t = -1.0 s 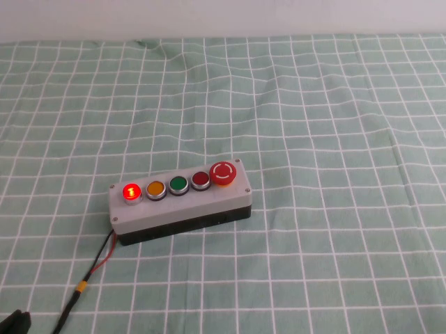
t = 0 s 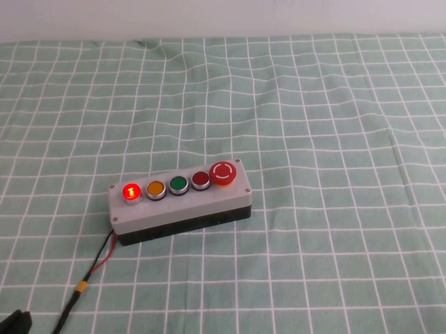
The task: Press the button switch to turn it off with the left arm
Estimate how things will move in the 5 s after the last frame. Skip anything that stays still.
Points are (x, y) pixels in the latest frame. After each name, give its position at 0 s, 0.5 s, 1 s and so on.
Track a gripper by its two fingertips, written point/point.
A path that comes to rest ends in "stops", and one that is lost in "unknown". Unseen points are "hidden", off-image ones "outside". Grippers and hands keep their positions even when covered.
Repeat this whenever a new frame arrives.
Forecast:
robot's left gripper: (25, 323)/(25, 323) outside outside outside outside (11, 96)/(11, 96) (84, 143)/(84, 143) (122, 174)/(122, 174) (135, 179)/(135, 179) (63, 48)/(63, 48) outside

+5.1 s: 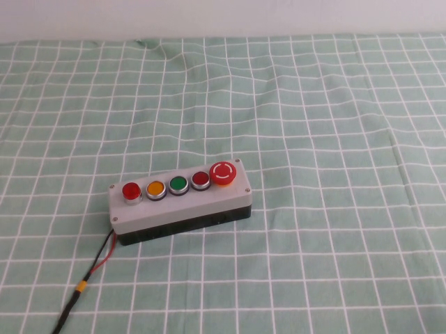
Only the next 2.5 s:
robot's left gripper: outside outside outside outside (12, 315)/(12, 315) (15, 321)/(15, 321)

